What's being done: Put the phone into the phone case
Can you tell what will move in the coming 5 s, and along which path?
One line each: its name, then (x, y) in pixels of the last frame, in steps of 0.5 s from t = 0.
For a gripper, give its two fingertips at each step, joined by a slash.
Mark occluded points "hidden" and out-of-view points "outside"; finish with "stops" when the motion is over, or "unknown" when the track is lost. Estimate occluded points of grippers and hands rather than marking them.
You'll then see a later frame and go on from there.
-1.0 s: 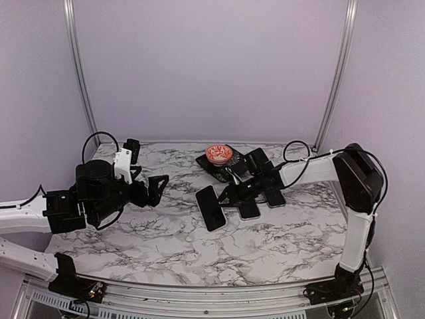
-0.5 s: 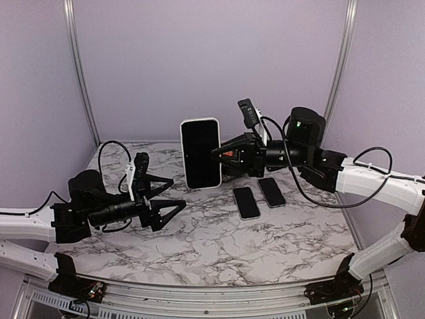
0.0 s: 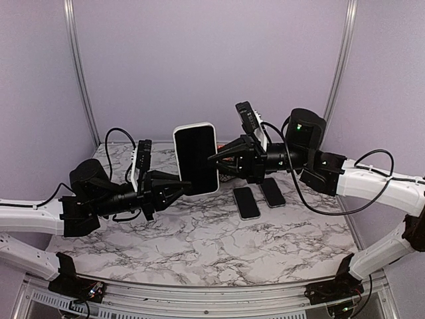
black phone in white case: (197, 159) (197, 159) (199, 162) (205, 167) (211, 164) (213, 163) (213, 160) (201, 171) (202, 196) (202, 206) (199, 206)
robot's left gripper: (191, 183)/(191, 184) (194, 184)/(195, 193) (195, 189)/(196, 191) (200, 194)/(200, 196) (195, 184)/(197, 191) (199, 185)/(201, 195) (201, 190)/(202, 192) (191, 183)/(193, 184) (199, 216)/(200, 215) (194, 221)/(202, 213) (171, 205)/(187, 199)
robot's right gripper: (207, 160)/(207, 159) (208, 160)/(208, 158) (211, 165)/(207, 148) (199, 170)/(198, 164) (203, 166)/(203, 164) (206, 166)/(205, 164) (208, 176)/(202, 153) (221, 174)/(232, 162) (230, 176)/(247, 171) (229, 179)/(247, 174) (215, 182)/(218, 181)

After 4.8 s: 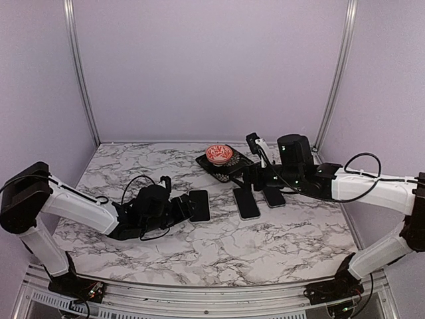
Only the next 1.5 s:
robot's left gripper: (184, 210)/(199, 203) (140, 191)/(156, 184) (129, 193)/(146, 186) (126, 192)/(144, 186)
robot's right gripper: (229, 177)/(242, 173) (195, 204)/(195, 204) (189, 210)/(189, 210) (191, 213)/(191, 213)

